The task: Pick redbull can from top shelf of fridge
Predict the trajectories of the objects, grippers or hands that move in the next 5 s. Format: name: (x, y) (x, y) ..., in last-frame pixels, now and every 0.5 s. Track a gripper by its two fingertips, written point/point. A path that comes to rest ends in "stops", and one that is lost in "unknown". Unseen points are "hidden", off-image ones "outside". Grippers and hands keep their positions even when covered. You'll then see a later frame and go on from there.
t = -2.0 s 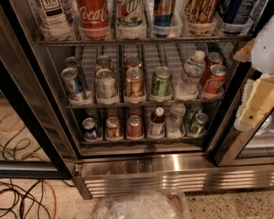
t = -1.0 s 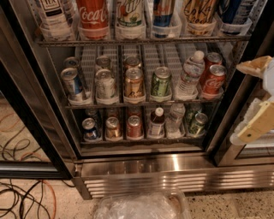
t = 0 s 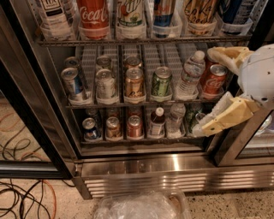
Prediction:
robot gripper: (194, 132)/(209, 52) (192, 130)/(208, 51) (179, 120)/(205, 50) (162, 110)/(201, 50) (143, 103)/(197, 53) (132, 100)/(191, 55) (125, 96)/(188, 50) (131, 90)/(190, 45) (137, 84)/(192, 40) (141, 79)/(195, 36) (145, 75)/(201, 33)

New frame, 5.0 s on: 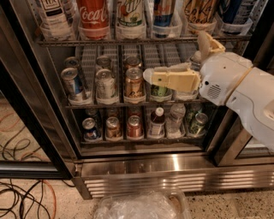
robot gripper: (145, 75)/(201, 33) (147, 71)/(209, 28) (147, 65)/(212, 21) (147, 60)/(210, 20) (149, 57)/(212, 18) (152, 56)/(216, 16) (155, 55)/(218, 14) (156, 50)/(212, 14) (160, 45)/(205, 16) (163, 41)/(199, 18) (166, 39)/(197, 19)

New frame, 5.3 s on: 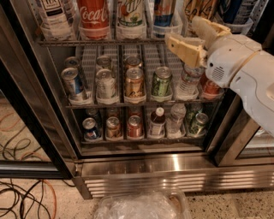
blue and silver Red Bull can: (164, 15) (164, 15) (164, 15) (163, 15) (163, 15) (164, 13) (167, 12) (168, 11) (168, 11) (166, 13) (165, 14)
robot gripper: (167, 38)/(195, 20) (167, 35)/(195, 19) (164, 32)/(193, 16) (159, 25)/(187, 10) (149, 13)/(176, 0) (149, 10)/(176, 0) (152, 9)/(176, 0) (154, 9)/(176, 0) (154, 9)/(176, 0) (152, 10)/(174, 0) (151, 11)/(173, 1)

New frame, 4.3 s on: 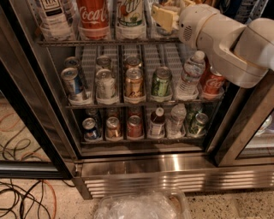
blue and silver Red Bull can: (167, 12) (165, 13) (164, 13) (164, 12) (163, 10) (164, 9) (165, 8) stops

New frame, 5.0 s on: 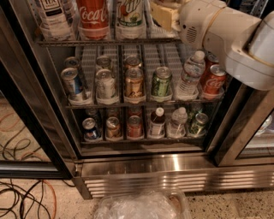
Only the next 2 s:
blue and silver Red Bull can: (165, 6) (163, 13) (162, 24) (162, 36) (164, 48)
robot gripper: (151, 6)/(175, 0) (147, 14)/(172, 5) (143, 31)/(170, 17) (142, 49)/(170, 32) (143, 62)/(171, 44)

